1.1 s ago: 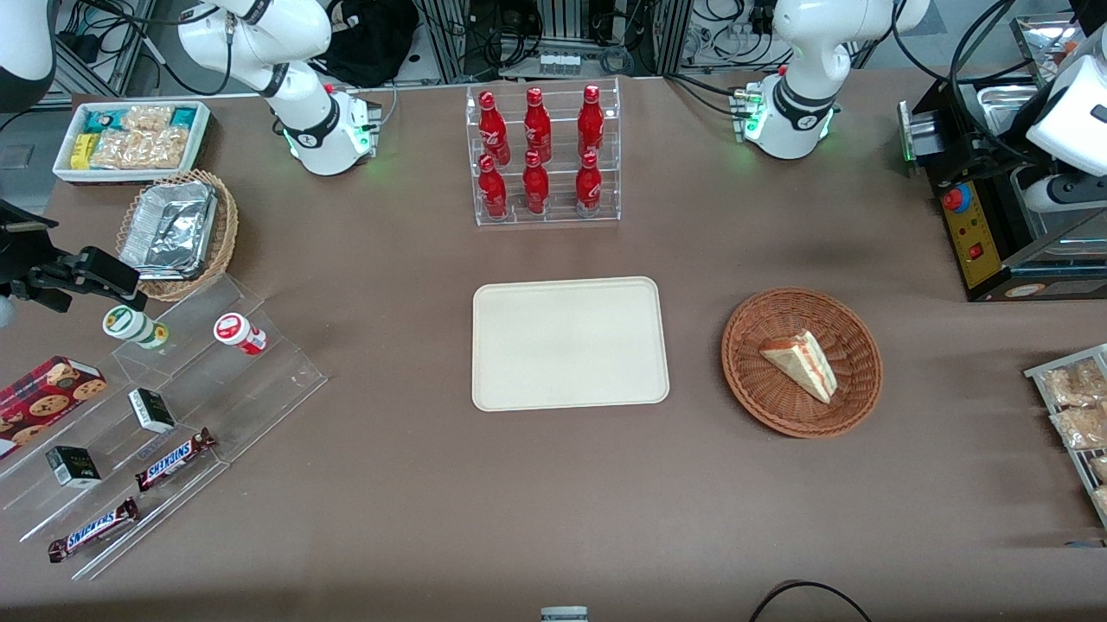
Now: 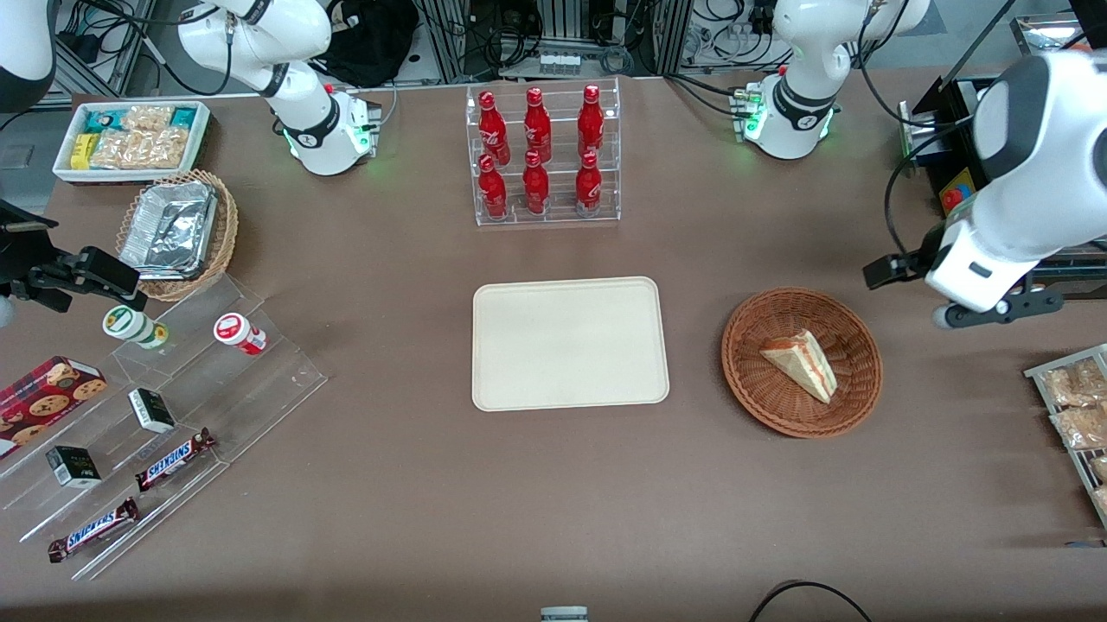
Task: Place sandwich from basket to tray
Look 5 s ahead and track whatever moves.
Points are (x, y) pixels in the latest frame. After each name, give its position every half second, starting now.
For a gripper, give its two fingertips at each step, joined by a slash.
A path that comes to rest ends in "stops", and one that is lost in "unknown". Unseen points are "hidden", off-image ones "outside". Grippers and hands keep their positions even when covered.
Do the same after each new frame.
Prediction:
triangular sandwich: (801, 365) (801, 365) (801, 365) (801, 365) (806, 360) (811, 356) (779, 345) (668, 341) (603, 342) (583, 339) (573, 338)
gripper: (873, 282)/(935, 271) (839, 327)/(889, 303) (812, 355)/(847, 322) (789, 366)/(820, 335) (787, 364)/(809, 341) (807, 357)/(816, 348) (772, 329)/(780, 324) (650, 308)/(657, 306) (597, 315)/(604, 314) (578, 316)/(584, 315) (570, 316)/(577, 315)

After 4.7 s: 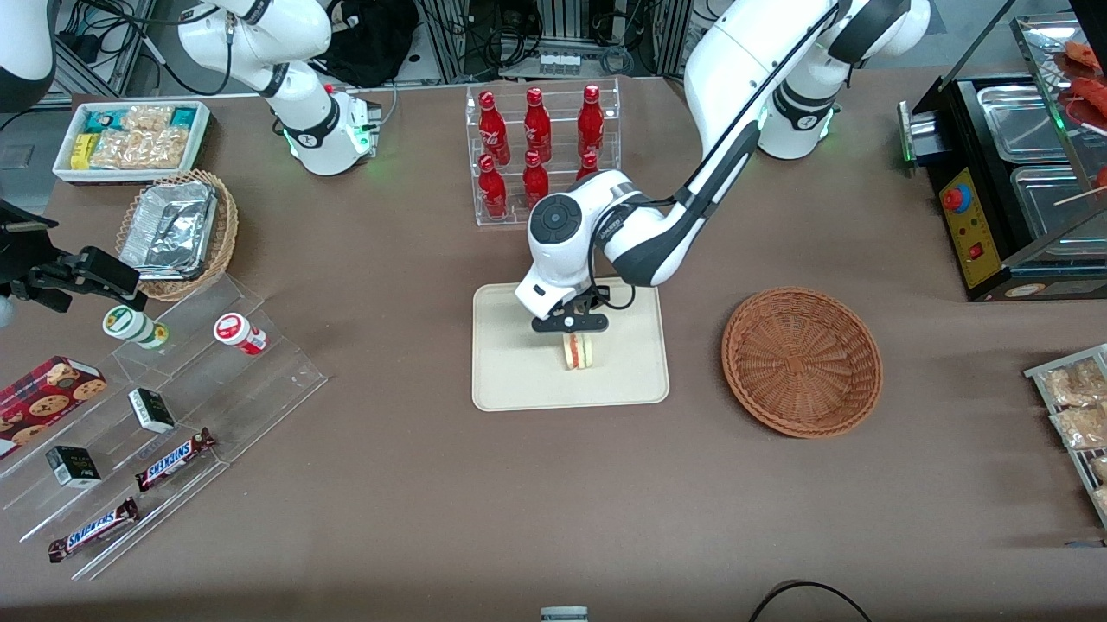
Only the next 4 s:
gripper: (573, 313)/(580, 313) (565, 319)/(573, 319) (549, 317)/(584, 314) (584, 297)/(637, 284) (727, 231)/(790, 205) (862, 174)/(937, 153) (929, 173)/(1006, 160) (956, 177)/(1036, 172) (955, 199)/(1033, 195)

